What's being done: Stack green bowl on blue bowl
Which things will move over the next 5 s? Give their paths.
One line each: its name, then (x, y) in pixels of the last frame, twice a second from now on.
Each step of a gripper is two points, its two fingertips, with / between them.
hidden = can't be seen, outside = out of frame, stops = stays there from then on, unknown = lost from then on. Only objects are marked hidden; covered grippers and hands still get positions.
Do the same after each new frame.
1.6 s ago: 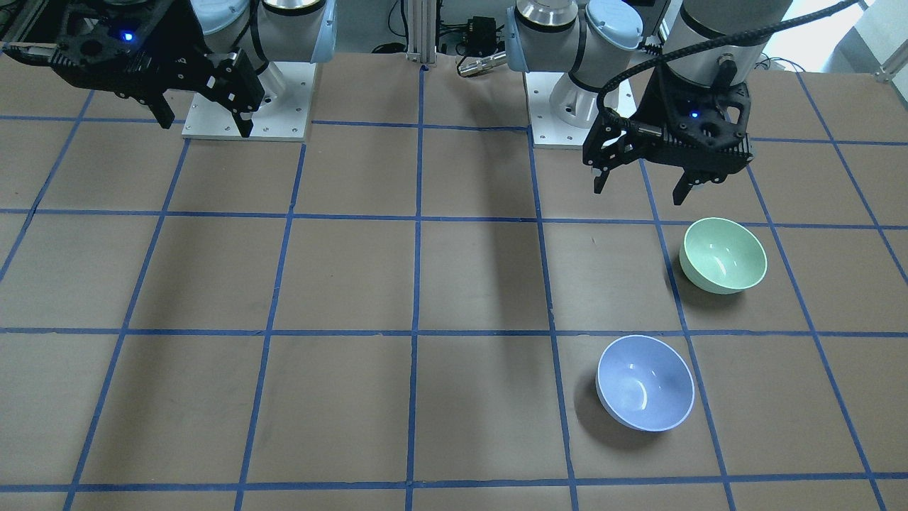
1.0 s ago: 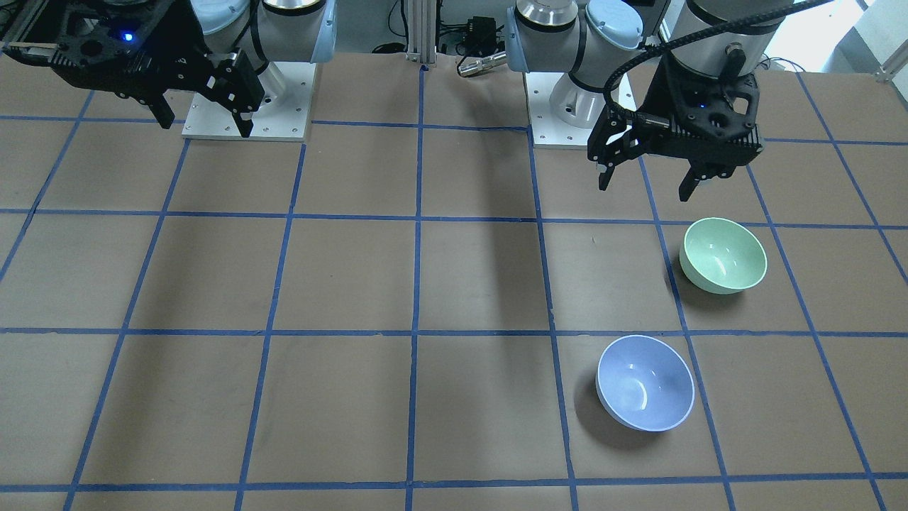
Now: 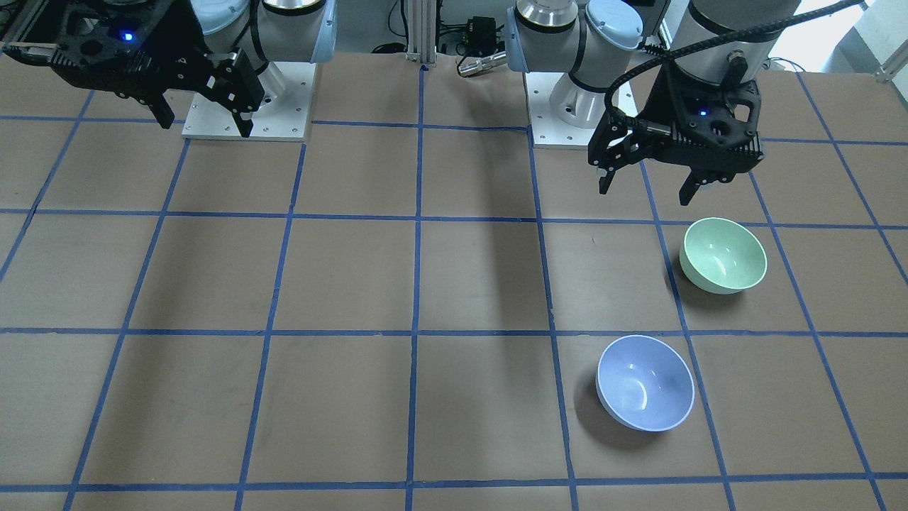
robot's left gripper: (677, 202)/(604, 191) (679, 201)/(606, 191) (709, 209)/(640, 202) (754, 227)/(695, 225) (782, 247)/(730, 242) (795, 255)/(747, 247) (799, 260)/(754, 251) (793, 265)/(749, 255) (775, 259)/(734, 251) (762, 258)/(724, 252) (758, 256)/(721, 253)

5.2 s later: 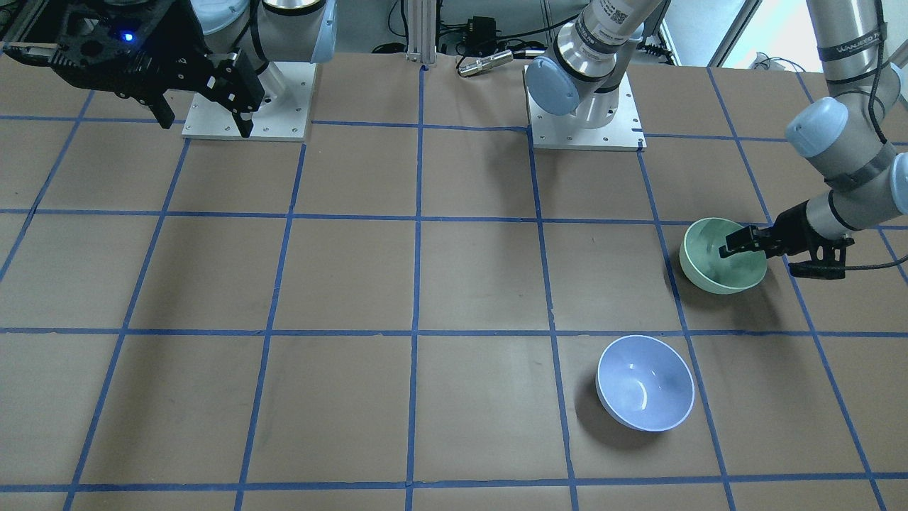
green bowl: (724, 255) (722, 254) (720, 252) (719, 252) (719, 252) (738, 262) (767, 277) (736, 307) (714, 334) (693, 360) (684, 369)
robot's left gripper: (755, 257)/(720, 254) (742, 258)/(719, 256) (730, 258)/(725, 258) (730, 259)/(725, 258) (734, 259)/(730, 259) (747, 262)/(743, 262) (779, 286)/(774, 285) (751, 315)/(746, 314) (719, 347)/(714, 346) (708, 366)/(702, 366) (702, 372)/(697, 372)

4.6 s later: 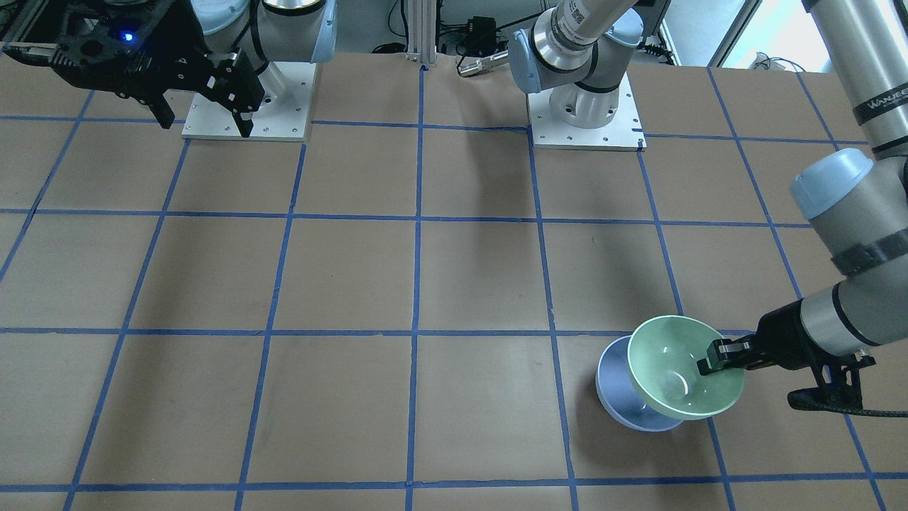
green bowl: (687, 368) (683, 370) (679, 373) (672, 376) (655, 380) stops
robot's left gripper: (705, 368)/(700, 368) (701, 373)/(696, 373) (697, 374)/(692, 374) (695, 371)/(686, 371) (716, 365)/(677, 365) (705, 348)/(654, 342) (686, 292)/(620, 284) (684, 229)/(612, 219) (671, 209)/(599, 198) stops

